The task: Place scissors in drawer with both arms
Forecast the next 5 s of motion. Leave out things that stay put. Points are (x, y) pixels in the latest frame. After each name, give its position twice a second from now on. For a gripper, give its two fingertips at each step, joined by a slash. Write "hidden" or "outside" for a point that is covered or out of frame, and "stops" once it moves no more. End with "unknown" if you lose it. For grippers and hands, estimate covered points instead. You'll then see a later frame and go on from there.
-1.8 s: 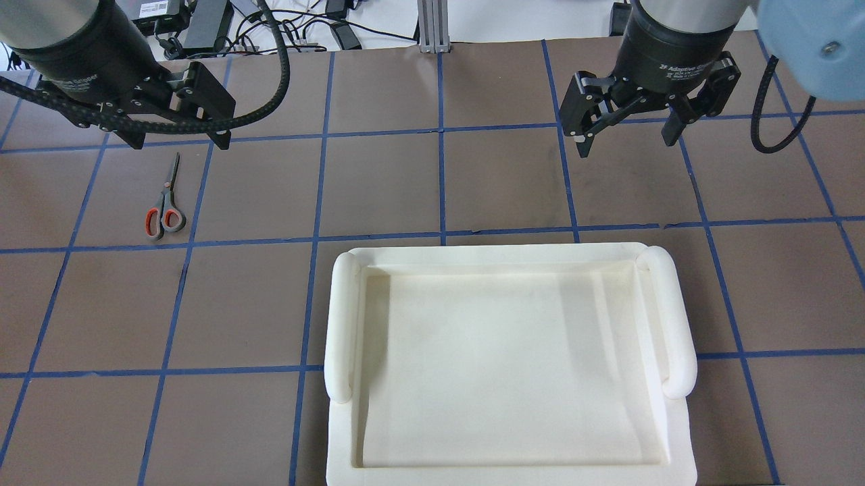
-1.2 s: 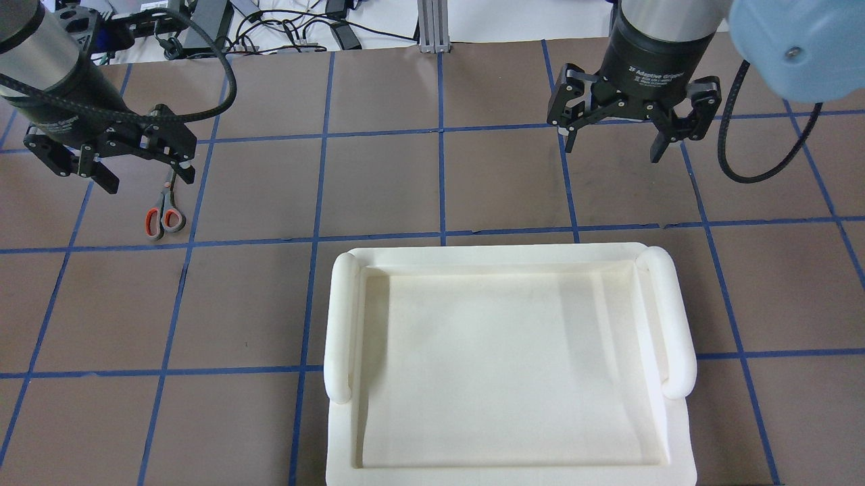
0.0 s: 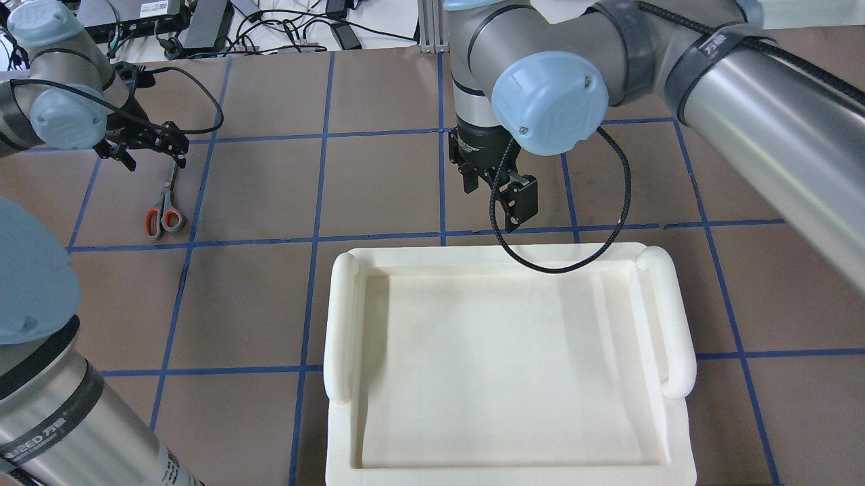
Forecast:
orange and grey scissors: (166, 203) (166, 203) (166, 203) (166, 203) (166, 202) (165, 201) (161, 196) (156, 178) (150, 155) (174, 147) (192, 146)
robot's left gripper: (137, 166)/(183, 163) (146, 189)/(188, 186) (148, 192)/(188, 189) (155, 195)/(179, 193) (157, 197)/(180, 196) (160, 199)/(176, 198) (158, 195)/(173, 194) (149, 174)/(164, 174) (151, 145)/(166, 150) (186, 133)/(196, 145) (204, 130)/(212, 146)
robot's right gripper: (476, 190)/(514, 226) (458, 208)/(486, 246) (457, 219)/(481, 255) (460, 229)/(484, 265) (464, 235)/(485, 270) (465, 240)/(486, 274) (466, 243)/(487, 277) (468, 248)/(489, 281) (466, 244)/(486, 277) (460, 229)/(481, 264) (458, 217)/(479, 253)

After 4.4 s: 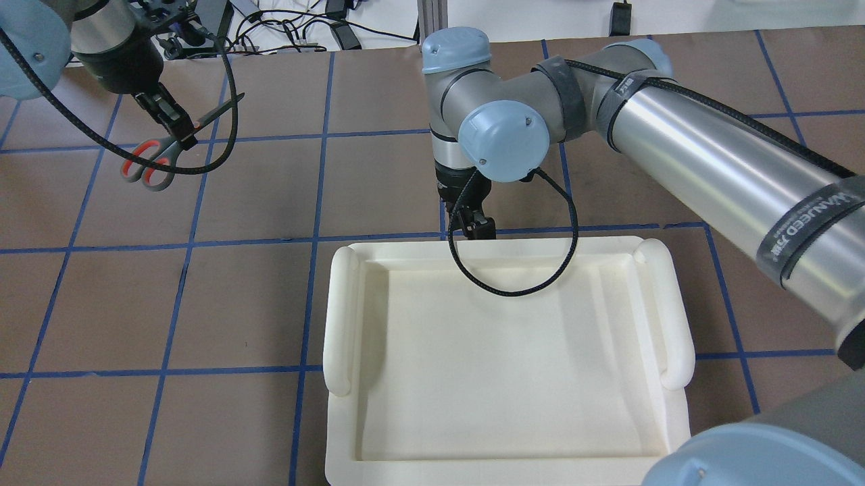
orange and grey scissors: (172, 147) (190, 146) (207, 150) (220, 154) (226, 157) (226, 157) (226, 157) (226, 157) (227, 157) (237, 159) (262, 165)
wooden drawer with white handle: hidden hidden (481, 302) hidden hidden hidden (480, 263) (480, 257) (481, 250) stops
white plastic tray: (508, 363) (507, 358) (508, 359) (507, 351) (506, 344) (508, 355) (509, 365) stops
robot's left gripper: (181, 134)/(192, 145) (201, 130)/(210, 145) (221, 137)/(226, 154) (237, 143)/(237, 162) (239, 145)/(239, 164) (239, 145)/(239, 164) (241, 146)/(241, 164) (242, 146)/(242, 165) (242, 146)/(242, 165) (244, 147)/(244, 165) (259, 150)/(259, 168)
robot's right gripper: (460, 230)/(481, 265) (458, 218)/(479, 254) (458, 210)/(480, 245) (457, 203)/(478, 238) (455, 190)/(477, 225) (457, 180)/(480, 215) (454, 170)/(477, 204) (455, 162)/(479, 196) (454, 156)/(479, 189) stops

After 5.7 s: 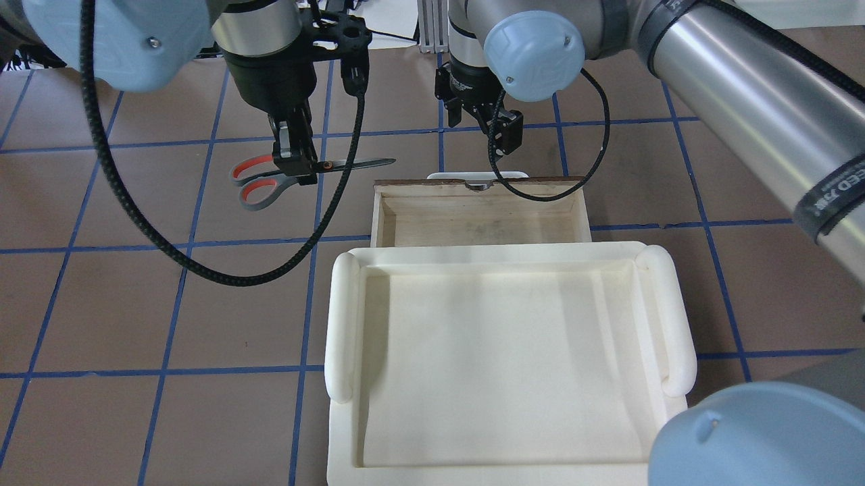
orange and grey scissors: (296, 174) (356, 192) (416, 210) (464, 227) (472, 239) (476, 250) stops
robot's left gripper: (310, 164)/(310, 182) (358, 175)/(359, 193) (423, 196)/(424, 212) (468, 221)/(470, 237) (475, 237)/(476, 253) (475, 237)/(477, 260) (475, 215)/(478, 263) (436, 157)/(448, 208) (322, 93)/(364, 135) (243, 95)/(318, 102) (181, 106)/(260, 97)
robot's right gripper: (459, 124)/(497, 157) (494, 96)/(552, 114) (541, 91)/(610, 90) (558, 94)/(631, 85) (554, 96)/(627, 90) (562, 94)/(635, 90) (566, 104)/(640, 99) (567, 103)/(642, 99) (569, 106)/(643, 102) (570, 113)/(645, 109) (571, 121)/(645, 117)

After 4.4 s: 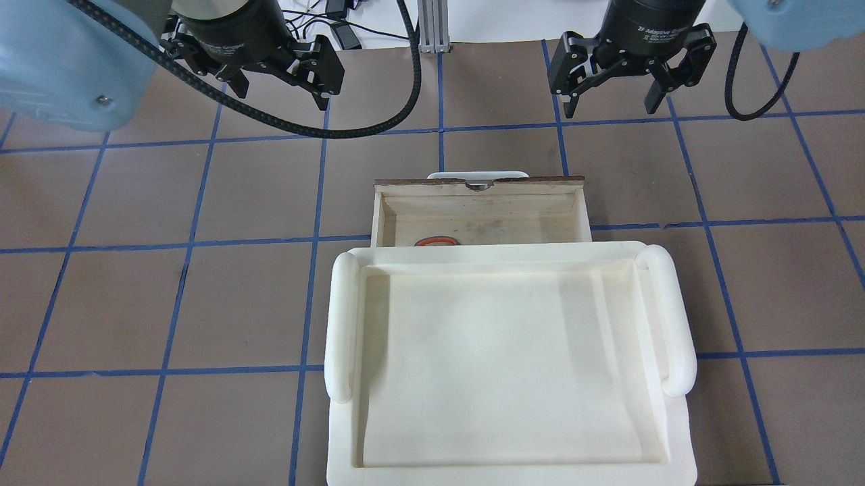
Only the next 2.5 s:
robot's left gripper: (249, 93)/(322, 104) (189, 105)/(268, 97) (145, 127)/(228, 113) (153, 146)/(235, 136) stops

